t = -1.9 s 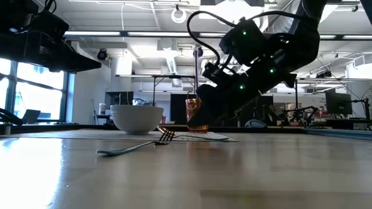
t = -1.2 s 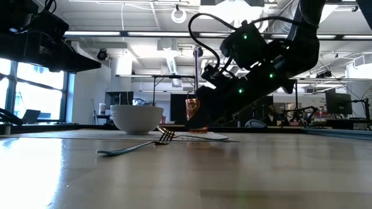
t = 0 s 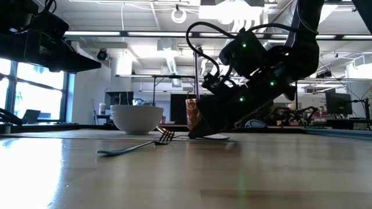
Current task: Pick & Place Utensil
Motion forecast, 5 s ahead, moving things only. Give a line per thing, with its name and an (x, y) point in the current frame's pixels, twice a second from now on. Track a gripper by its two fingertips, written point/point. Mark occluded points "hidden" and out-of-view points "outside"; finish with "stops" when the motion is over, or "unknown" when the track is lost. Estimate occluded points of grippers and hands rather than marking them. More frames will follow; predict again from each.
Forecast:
metal fork: (194, 136) (181, 116) (169, 95) (155, 82) (147, 87) (147, 102) (146, 111) (146, 111) (146, 111) hidden hidden
metal fork: (139, 146) (139, 146) (139, 146) (139, 146) (139, 146) (139, 146) (139, 146) (139, 146) (139, 146) (142, 146) (166, 146)
robot's right gripper: (194, 136)/(195, 136) (192, 132)/(193, 132) (178, 113)/(179, 113) (149, 71)/(150, 72) (140, 95)/(141, 95) (146, 112)/(147, 112) (144, 105)/(148, 105) (123, 61)/(128, 64) (93, 112)/(99, 111) (124, 143)/(127, 136) (171, 154)/(168, 148)

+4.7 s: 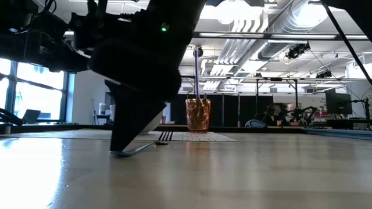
metal fork: (144, 146) (180, 145) (216, 145) (216, 145) (216, 145) (216, 145) (216, 145) (216, 145) (214, 144) (203, 143) (166, 115)
robot's right gripper: (140, 147)/(142, 140) (193, 157)/(188, 151) (236, 118)/(229, 114) (250, 99)/(243, 90) (278, 90)/(275, 84) (227, 99)/(228, 103) (210, 126)/(213, 126) (208, 138)/(211, 138) (209, 142)/(210, 142) (200, 141)/(201, 141) (160, 110)/(162, 110)

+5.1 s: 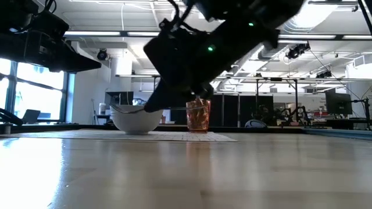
metal fork: (158, 109) (155, 93) (153, 78) (148, 92) (149, 106) (148, 108) (145, 111) stops
robot's right gripper: (153, 104)/(154, 104) (145, 84)/(146, 85) (147, 78)/(148, 79) (144, 92)/(144, 93) (145, 104)/(146, 104) (147, 107)/(148, 107) (147, 107)/(149, 107) (158, 67)/(158, 68) (166, 79)/(166, 79) (215, 82)/(215, 82) (254, 34)/(254, 34)

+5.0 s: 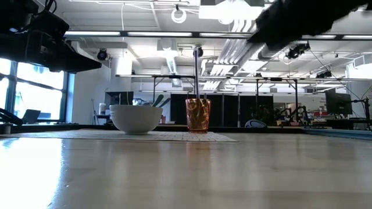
robot's left gripper: (101, 66)/(101, 66) (102, 67)/(101, 67) (102, 67)/(101, 67) (102, 66)/(102, 65) (102, 66)/(101, 65) (100, 63)/(100, 62) (99, 64)/(99, 64) (98, 47)/(98, 47) (97, 52)/(97, 52) stops
robot's right gripper: (254, 34)/(254, 34) (259, 3)/(259, 3) (275, 30)/(275, 30) (283, 26)/(283, 26) (279, 54)/(278, 54) (290, 45)/(289, 45) (287, 47)/(287, 48) stops

